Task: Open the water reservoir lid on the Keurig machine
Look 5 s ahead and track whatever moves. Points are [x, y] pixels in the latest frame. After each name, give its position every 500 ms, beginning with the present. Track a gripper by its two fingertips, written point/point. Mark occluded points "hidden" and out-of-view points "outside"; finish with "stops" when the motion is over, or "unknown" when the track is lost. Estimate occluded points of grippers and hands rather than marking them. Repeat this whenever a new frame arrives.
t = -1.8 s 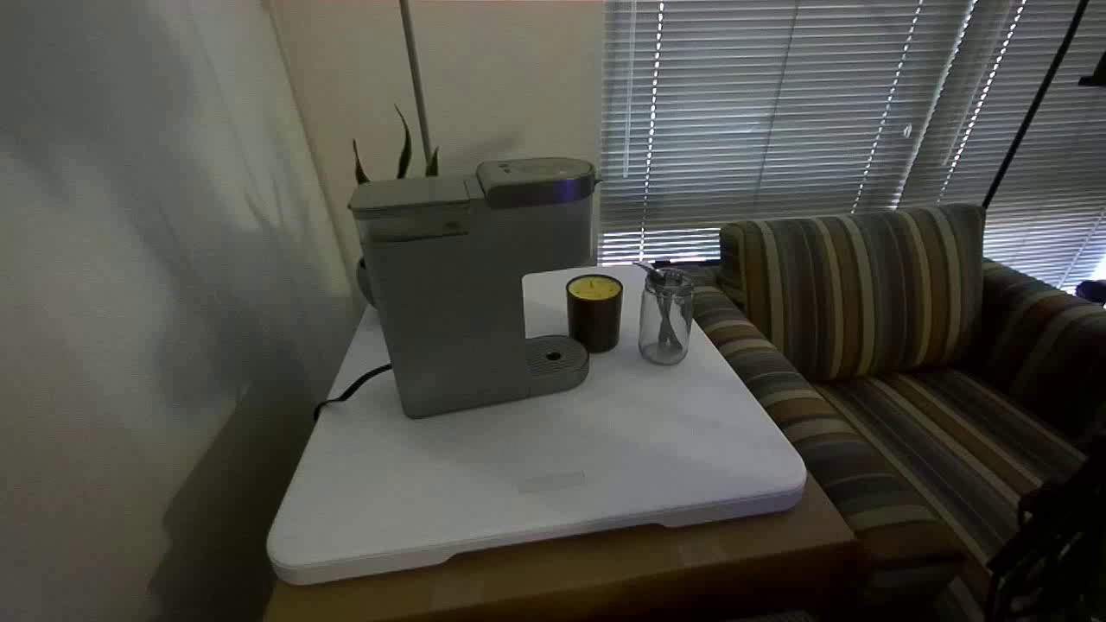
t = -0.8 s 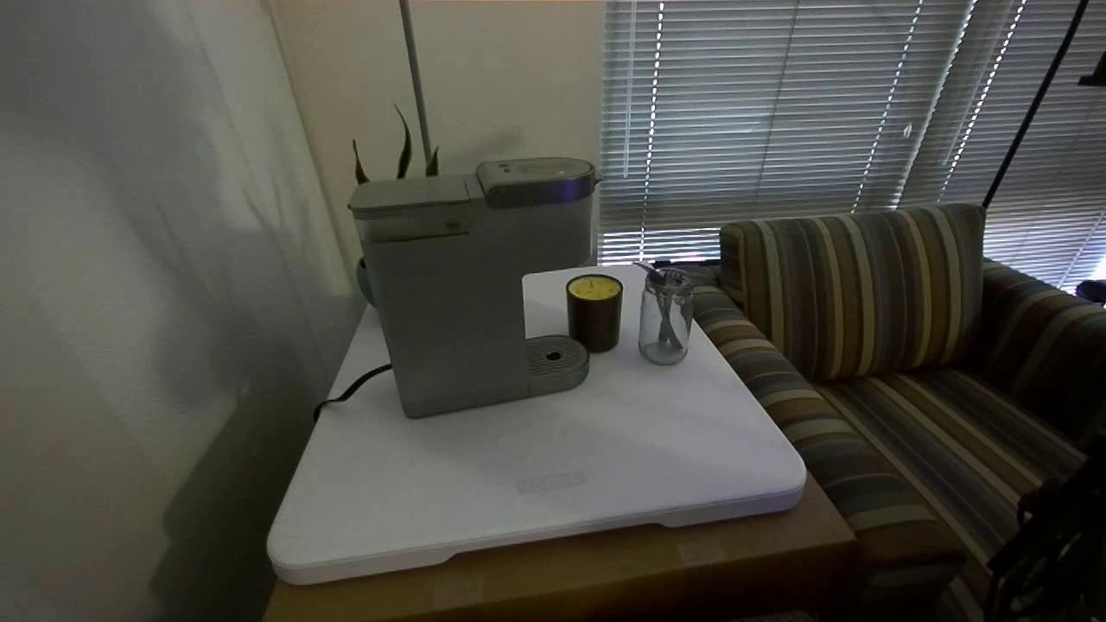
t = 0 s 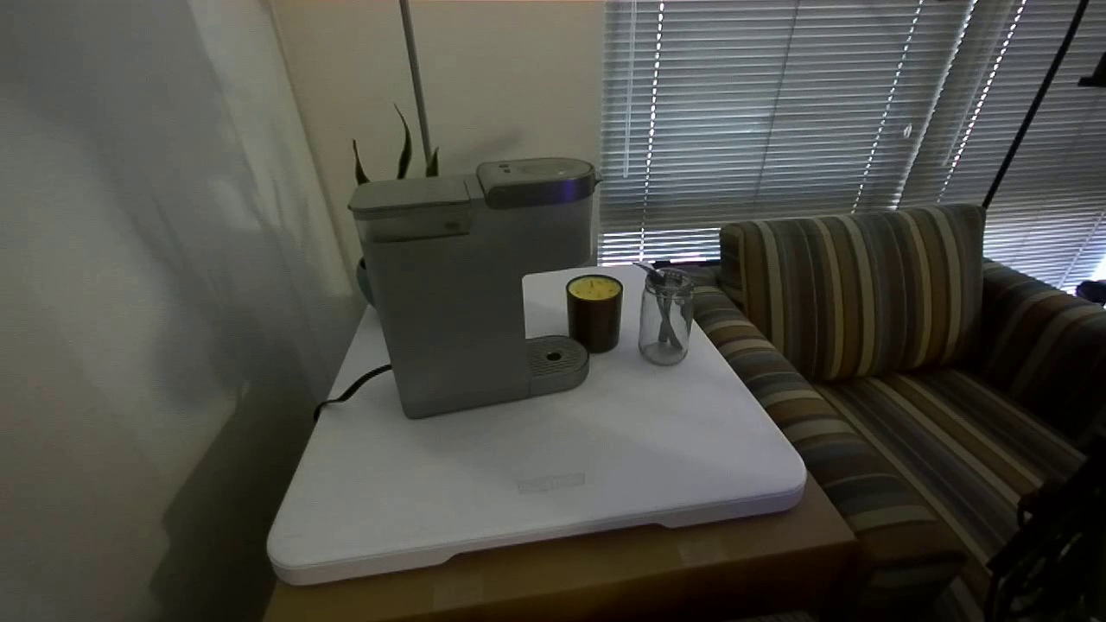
gripper: outside [938, 4]/outside [884, 67]/[831, 67] [859, 101]/[806, 103] [832, 100]/[778, 98] [755, 108]/[711, 85] [730, 120]/[690, 96] [706, 127]/[667, 93] [680, 126]/[651, 76] [651, 137]/[635, 78] [652, 143]/[633, 86]

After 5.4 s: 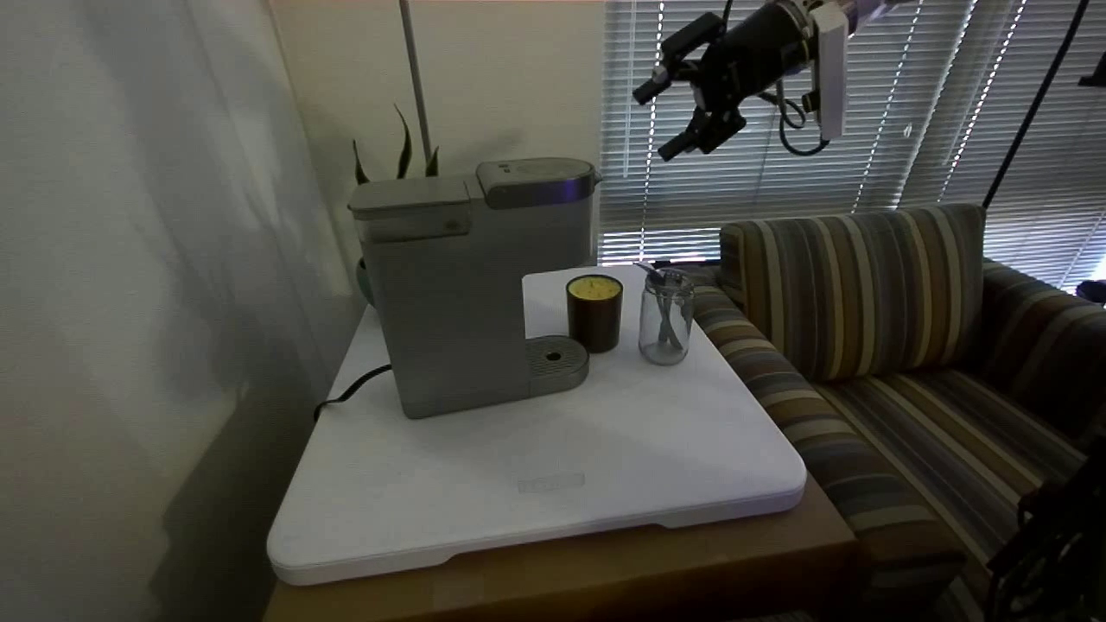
gripper: [660, 157]/[638, 107] [648, 154]/[636, 131] [623, 168]/[623, 168] [610, 183]/[610, 182] [589, 180]/[589, 180] [583, 182]/[582, 182] [587, 181]/[587, 181] [586, 160]/[585, 160] [583, 148]/[582, 147] [576, 136]/[576, 135] [571, 110]/[570, 110]

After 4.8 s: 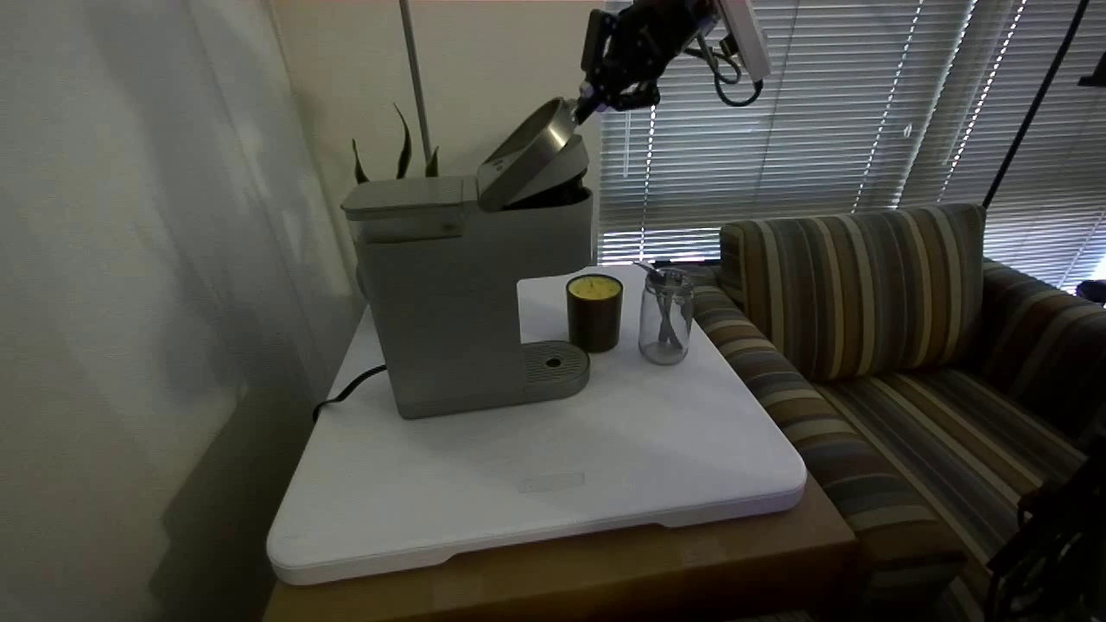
gripper: [572, 123]/[572, 123] [564, 94]/[563, 94] [577, 101]/[576, 101] [625, 118]/[625, 118] [611, 144]/[611, 143] [598, 156]/[598, 156] [591, 144]/[591, 143] [582, 125]/[582, 125] [574, 114]/[574, 114] [562, 102]/[562, 102] [547, 90]/[546, 90]

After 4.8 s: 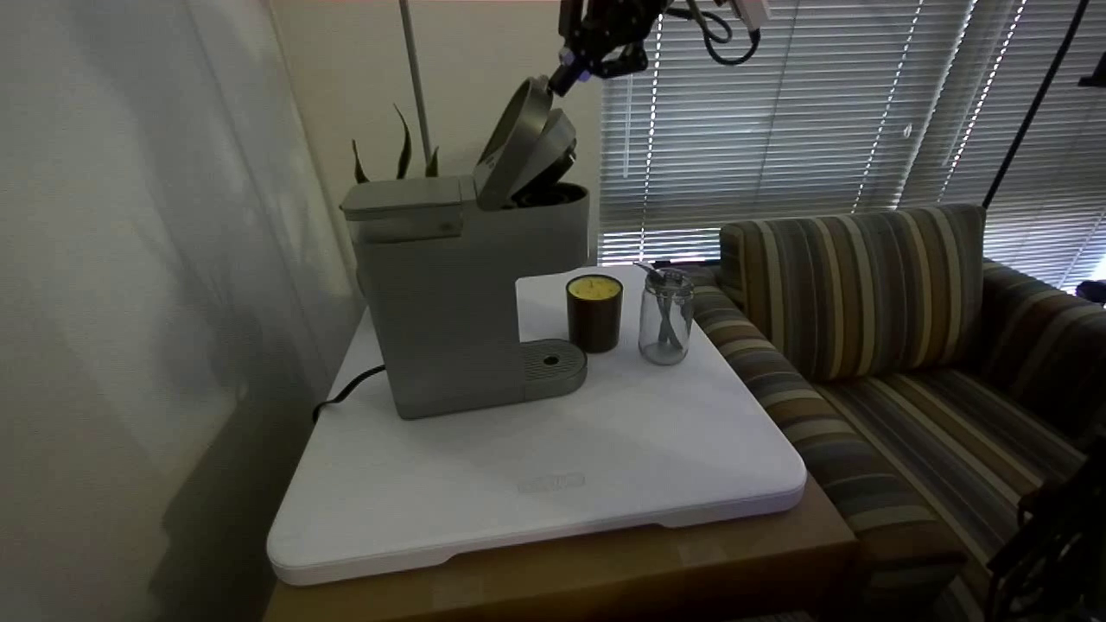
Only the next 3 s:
gray coffee maker lid with silver handle: [525, 145] [517, 142] [509, 144] [500, 146] stops
gray Keurig coffee maker: [461, 264] [457, 263] [447, 264] [438, 265] stops
gripper: [553, 95]/[553, 94] [539, 88]/[538, 87] [523, 97]/[522, 96] [523, 89]/[522, 89] [517, 70]/[516, 70] [556, 43]/[556, 43] outside

